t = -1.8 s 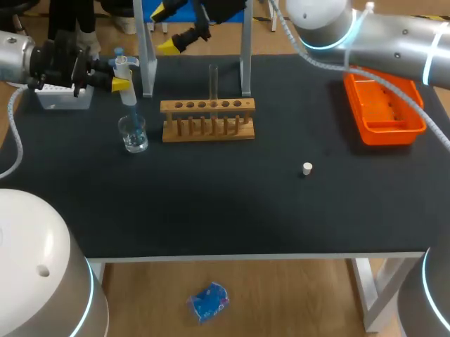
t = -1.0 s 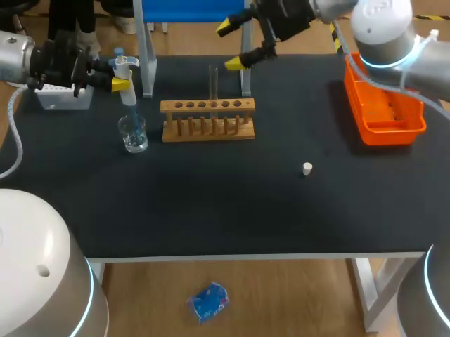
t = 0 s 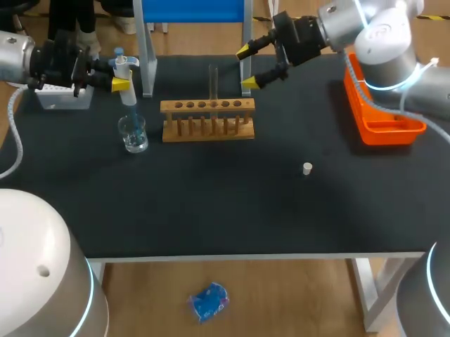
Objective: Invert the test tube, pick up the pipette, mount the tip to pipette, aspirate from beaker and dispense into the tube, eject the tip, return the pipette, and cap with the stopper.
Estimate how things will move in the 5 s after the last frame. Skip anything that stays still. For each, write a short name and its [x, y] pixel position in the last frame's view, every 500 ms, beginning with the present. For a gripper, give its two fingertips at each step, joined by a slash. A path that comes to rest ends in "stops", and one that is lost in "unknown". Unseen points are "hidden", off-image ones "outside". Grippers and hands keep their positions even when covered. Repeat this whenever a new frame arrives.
white pipette with blue tip: [127, 90] [127, 90] [127, 86] [124, 76] [123, 69] [122, 65] [123, 63] [127, 50] [141, 29] [176, 19] [191, 16]
robot's left gripper: [131, 75]/[130, 82] [131, 75]/[130, 82] [132, 70]/[130, 78] [129, 59]/[127, 67] [129, 48]/[127, 56] [129, 47]/[127, 55] [129, 47]/[127, 55] [134, 28]/[132, 35] outside/[146, 1] outside outside

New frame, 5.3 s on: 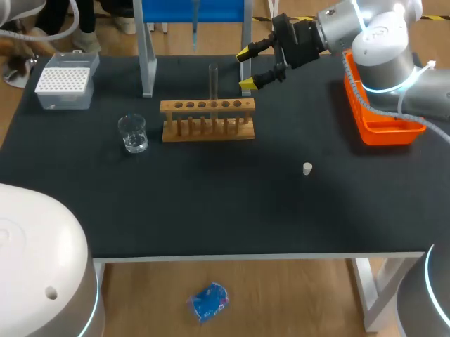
white pipette with blue tip: [195, 15] [201, 16] [212, 18] [214, 20] [213, 20] [216, 20] [218, 20] [214, 22] stops

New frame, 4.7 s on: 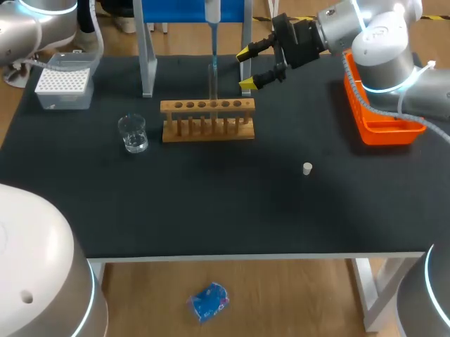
robot's left gripper: outside outside outside outside outside/[216, 0] outside/[217, 3] [222, 0]/[220, 6] outside/[218, 6] outside stops

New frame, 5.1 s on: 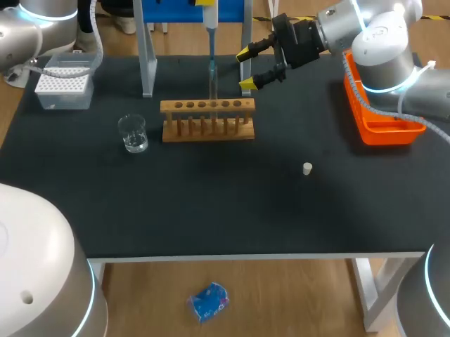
robot's left gripper: outside outside/[217, 1] outside/[217, 4] [219, 0]/[216, 6] stops
robot's right gripper: [238, 85]/[235, 62] [238, 85]/[235, 62] [238, 85]/[235, 62] [238, 85]/[235, 62] [238, 85]/[235, 62] [238, 85]/[235, 62] [238, 85]/[235, 62] [238, 85]/[235, 62] [241, 82]/[238, 57] [251, 60]/[248, 33] [250, 42]/[249, 11]

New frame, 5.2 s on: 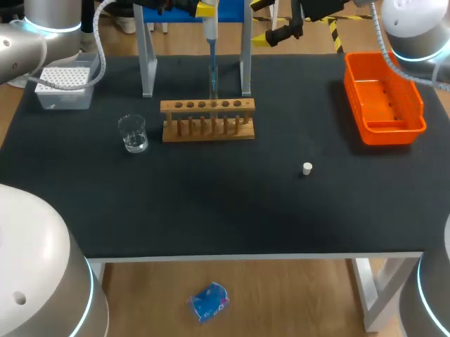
robot's right gripper: [250, 41]/[249, 11] [250, 29]/outside outside outside outside outside outside outside outside outside outside

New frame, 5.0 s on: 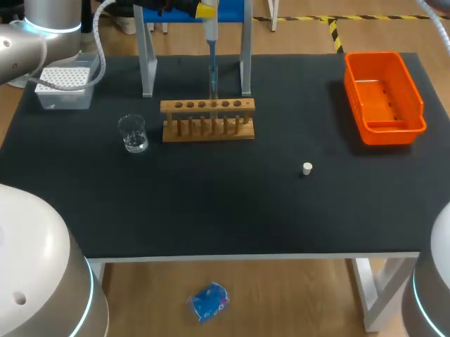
robot's right gripper: outside outside outside outside outside outside outside [258, 32]/[255, 8] [257, 33]/[254, 10] [256, 59]/[253, 35] [251, 79]/[248, 55]

